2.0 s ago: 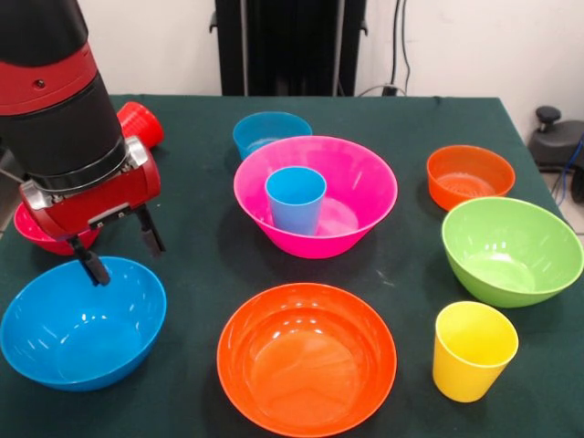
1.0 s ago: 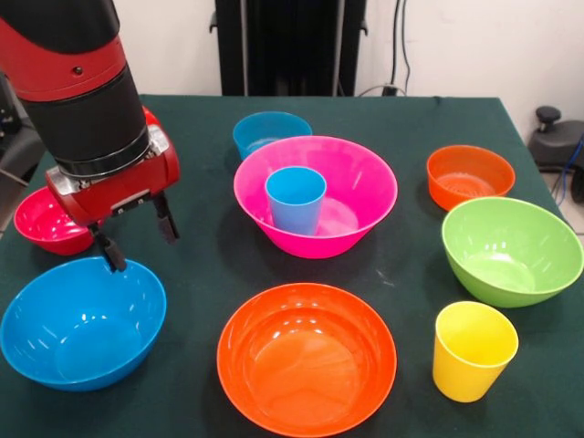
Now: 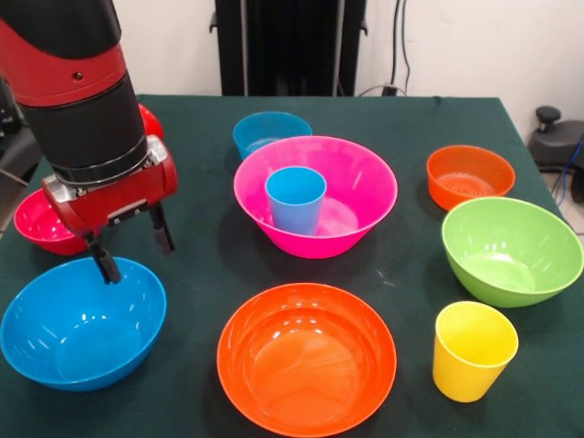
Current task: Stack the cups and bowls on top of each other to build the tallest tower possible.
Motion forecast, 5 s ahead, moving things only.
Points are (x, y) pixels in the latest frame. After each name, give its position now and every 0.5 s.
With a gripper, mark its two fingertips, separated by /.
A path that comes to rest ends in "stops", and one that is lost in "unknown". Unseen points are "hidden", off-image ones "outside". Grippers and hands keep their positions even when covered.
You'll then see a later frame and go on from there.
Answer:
large blue bowl: (83, 324) (83, 324) (83, 324) (83, 324) (83, 324) (83, 324) (73, 329) (52, 337) (29, 302) (35, 234) (71, 170)
gripper: (165, 256)/(126, 275) (170, 271)/(132, 290) (185, 285)/(149, 304) (191, 300)/(157, 319) (192, 301)/(158, 320) (186, 302)/(153, 321) (170, 312)/(155, 319) (140, 314)/(139, 315) (110, 281)/(110, 281) (104, 204)/(104, 204) (150, 158)/(150, 158)

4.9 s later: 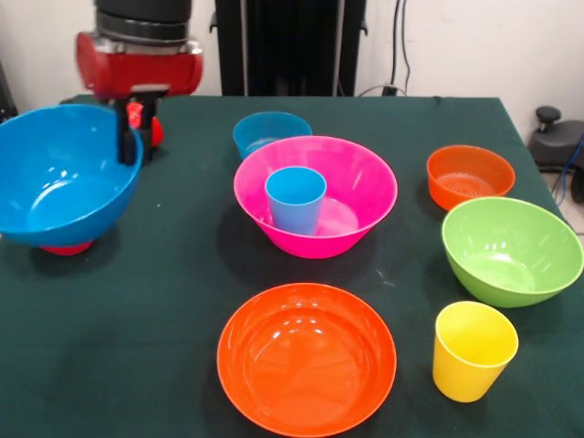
large blue bowl: (58, 174) (120, 153) (172, 143) (209, 118) (254, 119) (262, 128) (259, 134) (256, 134) (275, 134) (282, 138) (273, 146)
gripper: (137, 165)/(137, 165) (199, 146)/(199, 146) (244, 136)/(244, 136) (279, 112)/(279, 112) (325, 112)/(325, 112) (341, 118)/(341, 118) (325, 127)/(325, 127) (324, 126)/(324, 126) (343, 125)/(343, 125) (349, 129)/(349, 129) (338, 139)/(338, 139)

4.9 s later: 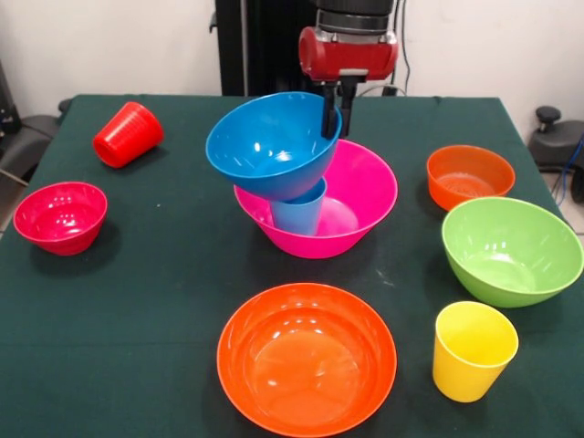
large blue bowl: (274, 146) (272, 144) (276, 143) (283, 143) (293, 147) (293, 149) (269, 137) (258, 133) (260, 134) (275, 136) (297, 141)
gripper: (339, 138)/(339, 138) (337, 137)/(337, 137) (341, 136)/(341, 136) (347, 136)/(347, 136) (359, 140)/(359, 140) (349, 142)/(349, 142) (331, 138)/(331, 138) (321, 135)/(321, 135) (322, 135)/(322, 135) (330, 137)/(330, 137) (365, 140)/(365, 140)

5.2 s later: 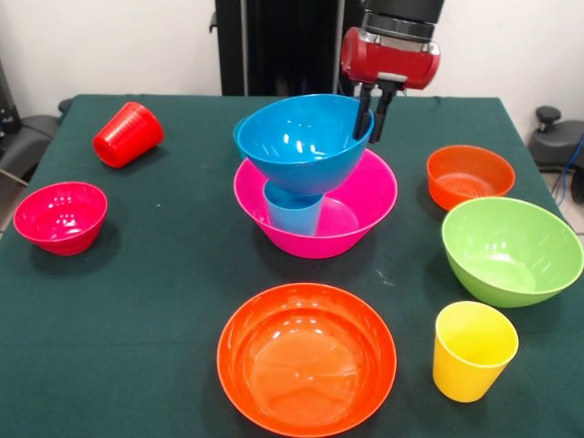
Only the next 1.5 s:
large blue bowl: (305, 143) (296, 145) (284, 147) (281, 146)
gripper: (369, 141)/(369, 141) (359, 145)/(359, 145) (347, 149)/(347, 149) (343, 148)/(343, 148)

